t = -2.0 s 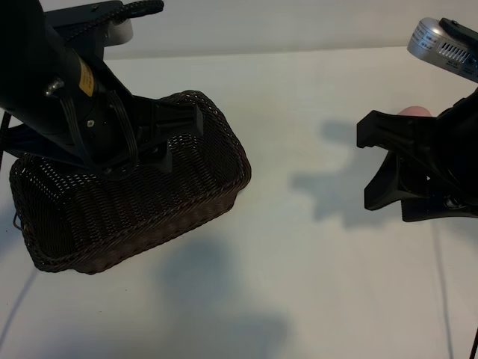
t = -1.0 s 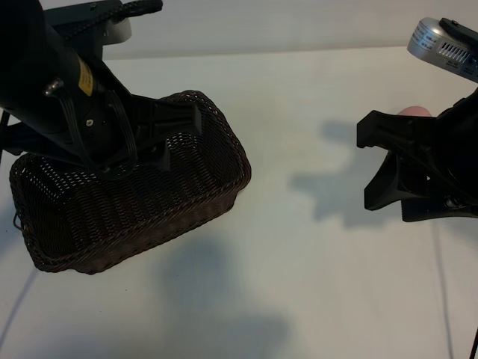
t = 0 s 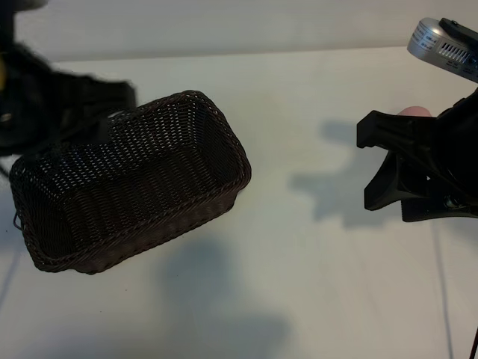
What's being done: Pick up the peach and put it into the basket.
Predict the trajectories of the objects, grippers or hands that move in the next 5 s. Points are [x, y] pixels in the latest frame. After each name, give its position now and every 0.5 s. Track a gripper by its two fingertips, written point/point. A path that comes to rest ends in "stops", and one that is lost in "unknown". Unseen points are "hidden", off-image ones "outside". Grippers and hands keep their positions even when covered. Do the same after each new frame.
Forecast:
robot's left gripper: [62, 133]/[109, 128] outside/[12, 213] outside outside/[2, 210] outside/[23, 206] [8, 220]/[41, 205] [10, 215]/[42, 199] [23, 233]/[54, 217] [30, 238]/[60, 223] [42, 242]/[64, 230] [44, 241]/[64, 230]

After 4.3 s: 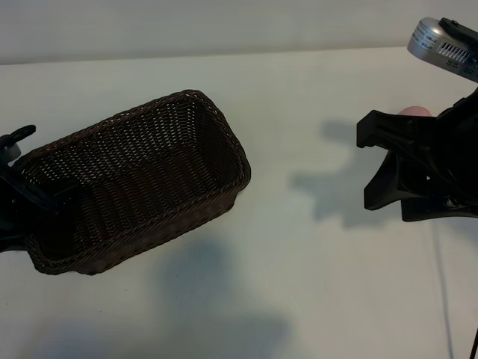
dark brown wicker basket: [131, 182] [131, 185] [140, 185] [155, 189] [170, 187] [182, 169] [194, 150] [215, 146] [240, 148] [255, 147] [257, 147]
robot's left gripper: [36, 245]/[65, 230] [44, 241]/[63, 230] [56, 237]/[75, 226] [57, 219]/[76, 208] [81, 206]/[90, 200] [90, 200]/[96, 196] [92, 164]/[98, 161] [146, 165]/[152, 163] [165, 154]/[172, 152] [171, 156]/[177, 154] [172, 159]/[178, 157]

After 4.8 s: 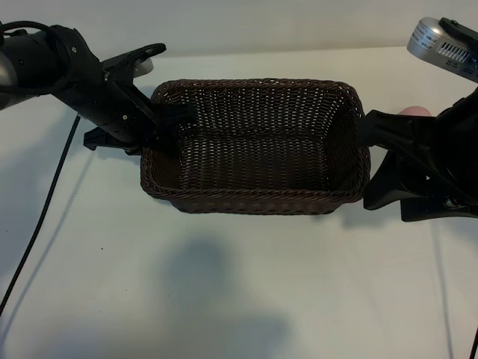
dark brown wicker basket: [255, 146] [259, 148] [263, 151] [266, 153] stops
robot's left gripper: [171, 154]/[177, 153] [176, 165]/[182, 164] [180, 167]/[190, 165] [165, 162]/[195, 155] [145, 132]/[178, 125] [124, 112]/[160, 106] [107, 103]/[145, 98] [122, 119]/[162, 120] [83, 121]/[126, 123] [91, 136]/[133, 138] [105, 142]/[144, 142]

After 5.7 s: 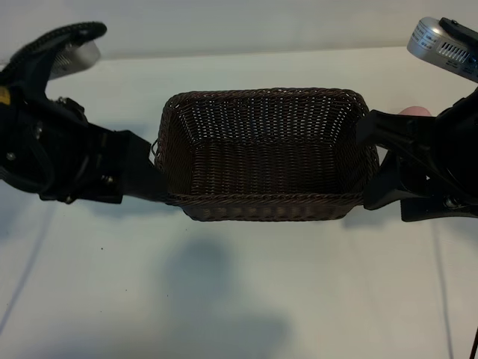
robot's left gripper: [126, 193]/[163, 191] [148, 201]/[185, 201] [142, 205]/[180, 206] [143, 208]/[181, 210] [158, 215]/[196, 220] [156, 217]/[194, 222] [146, 200]/[185, 204] [146, 196]/[186, 199] [148, 191]/[188, 193] stops

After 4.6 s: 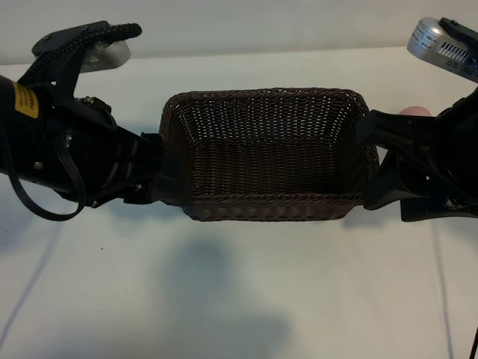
robot's right gripper: [368, 200]/[401, 212] [368, 200]/[401, 212] [368, 200]/[401, 212] [368, 200]/[401, 212] [366, 197]/[399, 209] [358, 181]/[390, 194] [391, 159]/[424, 157] [389, 103]/[430, 100] [406, 97]/[443, 100] [401, 117]/[432, 121] [405, 120]/[434, 124]

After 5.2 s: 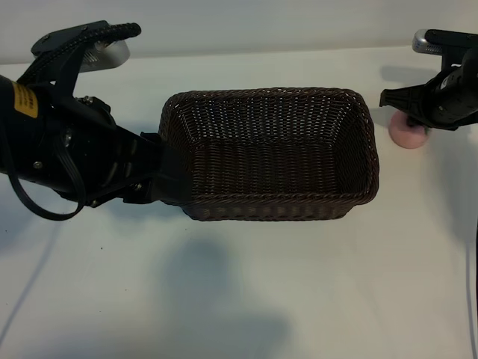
pink peach: [409, 128] [412, 120] [420, 88] [385, 99] [317, 136] [296, 168] [294, 176] stops
robot's right gripper: [411, 123]/[423, 125] [419, 114]/[422, 114] [426, 80]/[429, 80] [395, 88]/[397, 88] [319, 120]/[321, 120] [295, 162]/[297, 161] [284, 160]/[300, 156] [275, 145]/[305, 139] [306, 117]/[340, 110] [344, 96]/[383, 88] [377, 116]/[418, 105]

